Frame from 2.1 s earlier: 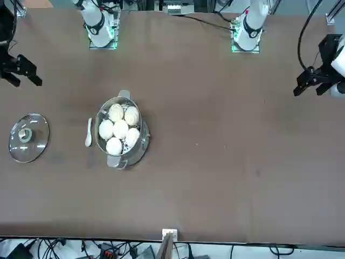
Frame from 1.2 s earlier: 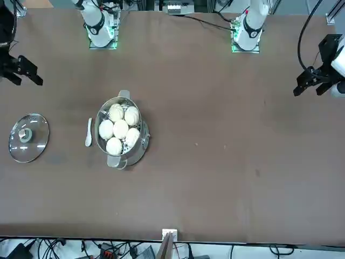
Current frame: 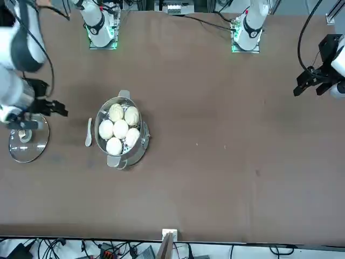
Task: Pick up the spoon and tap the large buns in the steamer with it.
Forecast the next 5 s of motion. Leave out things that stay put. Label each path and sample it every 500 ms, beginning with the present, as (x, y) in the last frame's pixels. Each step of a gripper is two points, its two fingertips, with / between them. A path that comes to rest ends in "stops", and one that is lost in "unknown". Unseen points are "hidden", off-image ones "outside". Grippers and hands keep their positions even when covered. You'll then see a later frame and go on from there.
left gripper: (67, 115)/(63, 108) (79, 119)/(77, 113) (89, 123)/(88, 117) (93, 125)/(92, 119) (94, 127)/(93, 121) (94, 129)/(94, 122) (94, 129)/(94, 122) stops

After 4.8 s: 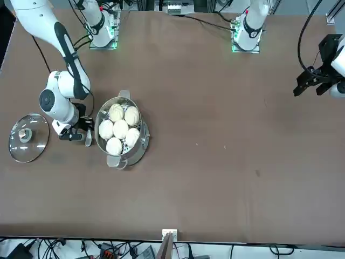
small white spoon: (89, 133) (88, 133) (88, 134) (88, 134) (83, 134) (79, 130) (80, 124) (94, 123) (108, 122) (115, 121) (115, 121)
left gripper: (94, 128)/(94, 124) (94, 128)/(94, 125) (94, 129)/(94, 126) (94, 129)/(94, 126) (89, 129)/(88, 125) (85, 125)/(84, 121) (86, 120)/(85, 115) (100, 119)/(100, 115) (114, 118)/(114, 115) (121, 118)/(121, 115) (121, 118)/(121, 114)

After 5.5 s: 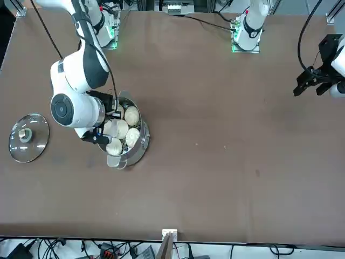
small white spoon: (115, 121) (116, 124) (116, 126) (114, 125) (105, 124) (98, 124) (90, 124) (83, 125) (82, 127) (87, 129) (92, 130)
left gripper: (121, 117)/(121, 114) (121, 122)/(121, 118) (123, 125)/(123, 121) (121, 125)/(121, 121) (111, 125)/(111, 121) (103, 123)/(102, 120) (96, 122)/(95, 119) (89, 120)/(88, 117) (88, 122)/(87, 119) (92, 125)/(91, 122) (96, 126)/(95, 123)

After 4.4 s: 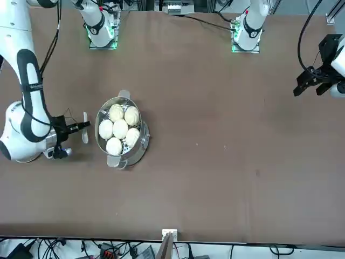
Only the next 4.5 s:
small white spoon: (85, 129) (91, 130) (93, 130) stops
left gripper: (91, 125)/(90, 122) (95, 126)/(95, 123) (96, 127)/(95, 124) (96, 127)/(96, 125) (90, 129)/(89, 126) (83, 130)/(83, 127) (73, 129)/(69, 126) (51, 123)/(36, 121) (42, 105)/(22, 104) (39, 89)/(17, 89)

